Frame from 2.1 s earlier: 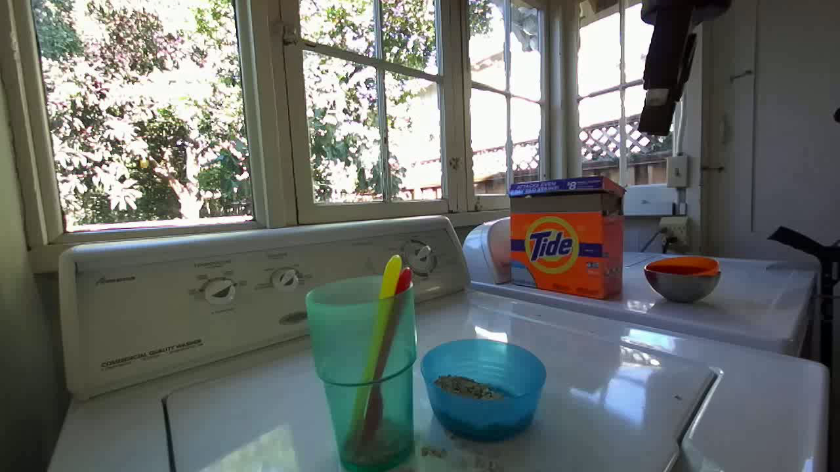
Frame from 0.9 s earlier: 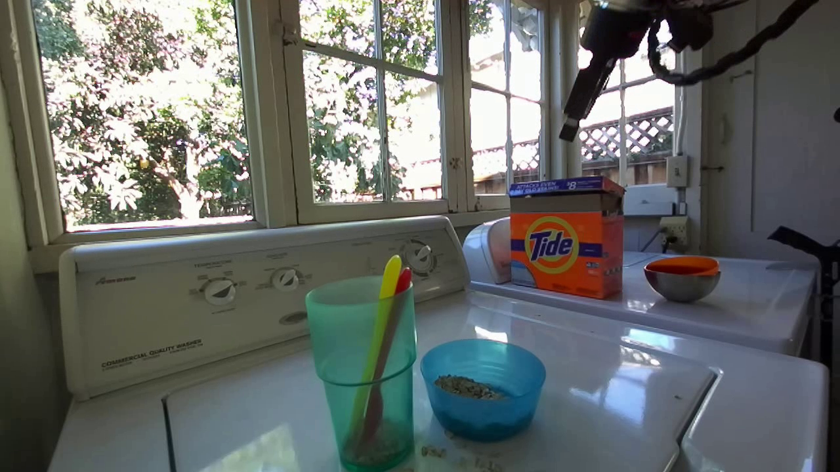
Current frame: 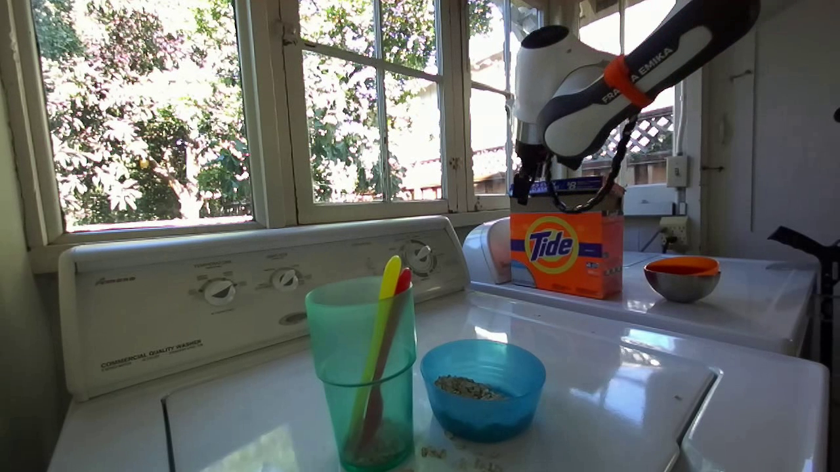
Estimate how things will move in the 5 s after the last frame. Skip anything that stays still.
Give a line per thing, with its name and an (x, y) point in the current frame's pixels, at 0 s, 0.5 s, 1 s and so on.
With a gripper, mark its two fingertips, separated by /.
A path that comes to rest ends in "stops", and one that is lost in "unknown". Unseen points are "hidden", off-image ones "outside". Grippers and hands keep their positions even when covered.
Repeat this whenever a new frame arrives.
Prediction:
gripper: (536, 176)/(524, 202) (551, 148)/(534, 174) (557, 132)/(540, 160) (545, 139)/(527, 162) (550, 153)/(536, 176) (553, 162)/(540, 185) (561, 172)/(550, 196) (571, 164)/(560, 190) (582, 144)/(570, 171) (611, 131)/(597, 159) (633, 141)/(615, 170)

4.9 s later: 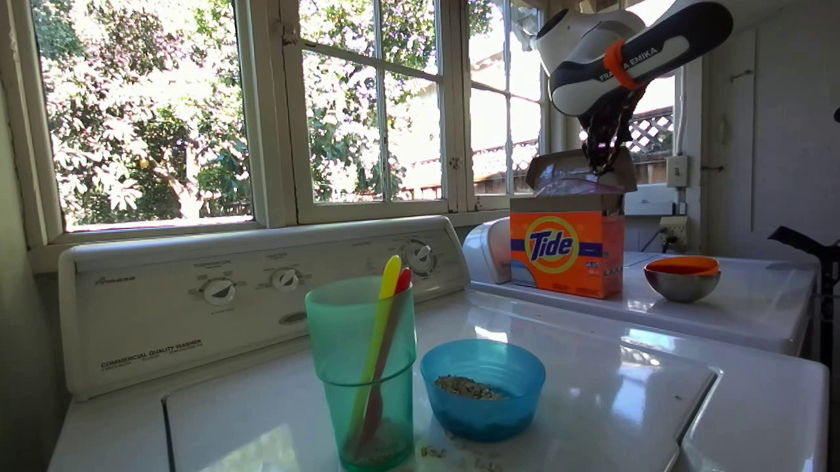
gripper: (628, 140)/(612, 168) (641, 144)/(620, 173) (620, 144)/(595, 168) (583, 130)/(560, 147) (527, 128)/(510, 138) (477, 117)/(468, 120) (462, 111)/(454, 115) (404, 98)/(405, 96) (450, 98)/(456, 96) (480, 108)/(487, 111) (452, 106)/(458, 110)

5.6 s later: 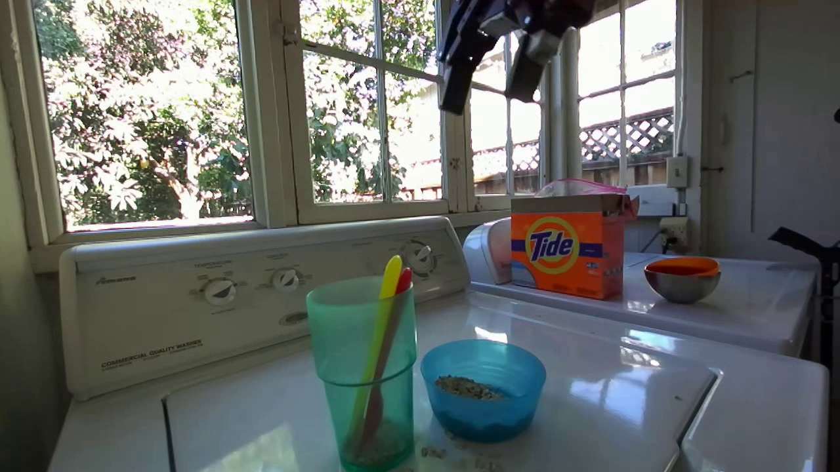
gripper: (452, 114)/(516, 105) (449, 172)/(567, 186) (430, 203)/(550, 230) (421, 205)/(540, 233) (363, 224)/(469, 252) (341, 242)/(431, 268) (339, 250)/(434, 269) (356, 228)/(445, 240) (397, 234)/(498, 249) (398, 268)/(475, 296) (396, 260)/(460, 286)

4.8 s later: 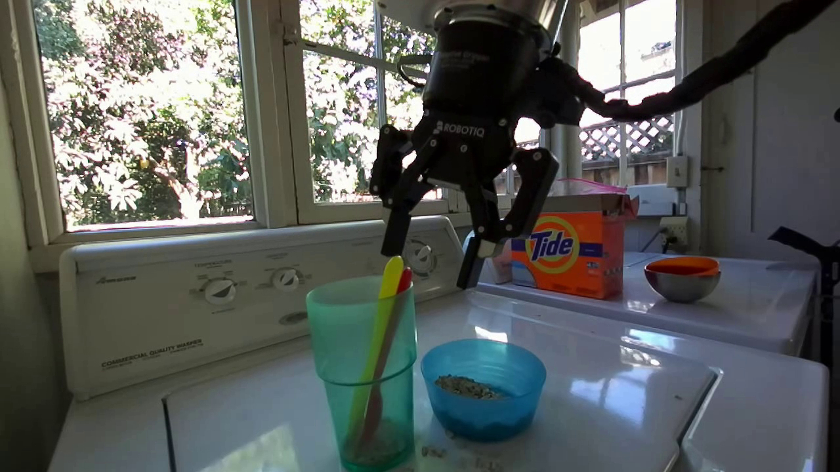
pink plastic spoon: (382, 361) (382, 361) (383, 360) (392, 358) (383, 325) (375, 251) (394, 159) (428, 134) (453, 150) (481, 173) (497, 169)
green translucent cup: (365, 372) (365, 372) (367, 372) (382, 369) (365, 364) (356, 366) (344, 368) stops
yellow plastic utensil: (374, 349) (374, 349) (375, 349) (380, 348) (367, 342) (344, 343) stops
gripper: (393, 256)/(465, 286) (401, 267)/(450, 287) (399, 276)/(443, 294) (410, 284)/(421, 289) (402, 257)/(412, 261) (395, 173)/(405, 175) (417, 69)/(429, 68) (458, 43)/(470, 45) (502, 77)/(513, 83) (515, 93)/(526, 99) (531, 28)/(543, 38)

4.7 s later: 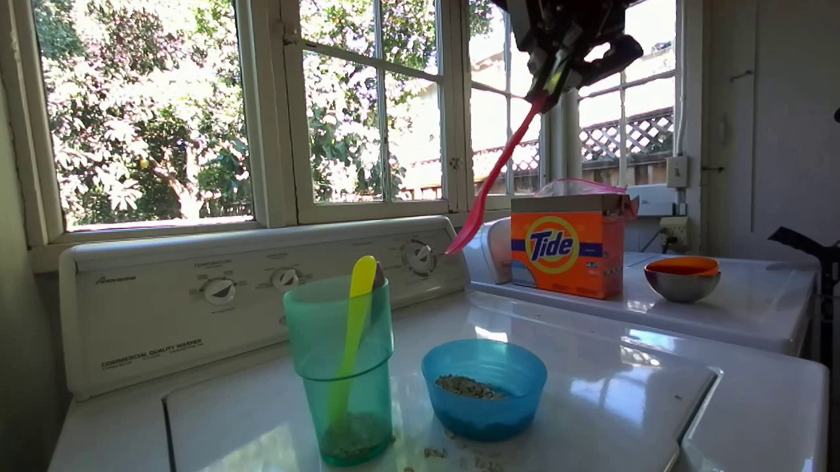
pink plastic spoon: (491, 180) (500, 164) (510, 149) (528, 152) (574, 223) (567, 237) (573, 253) (578, 268) (575, 269) (565, 277) (557, 301)
gripper: (537, 104)/(547, 111) (536, 18)/(548, 28) (553, 54)/(564, 64) (585, 49)/(596, 60) (607, 148)/(616, 155) (596, 165)/(605, 170) (592, 172)/(600, 178) (619, 197)/(625, 203) (623, 203)/(629, 210) (603, 203)/(609, 209) (596, 233)/(602, 238)

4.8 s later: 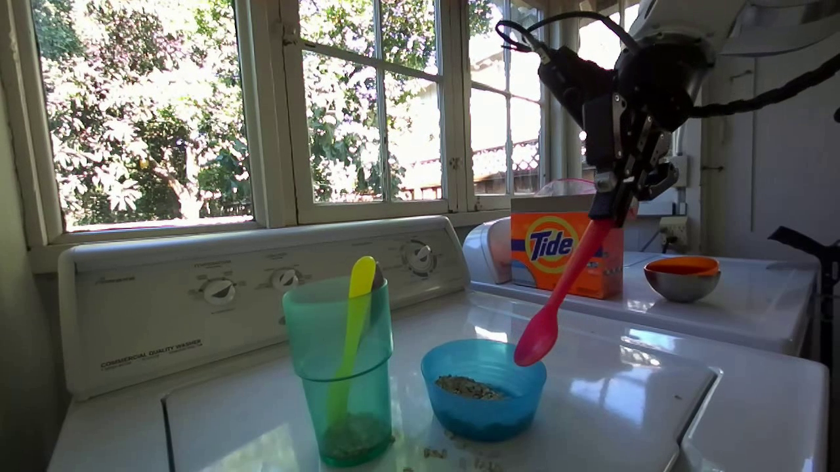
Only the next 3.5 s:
pink plastic spoon: (560, 292) (551, 314) (542, 327) (531, 328) (520, 330) (516, 326) (518, 320) (518, 315)
gripper: (602, 223)/(608, 228) (590, 246)/(596, 251) (585, 265)/(592, 268) (582, 264)/(589, 268) (564, 272)/(571, 276) (557, 262)/(563, 267) (556, 259)/(563, 264) (566, 256)/(571, 261)

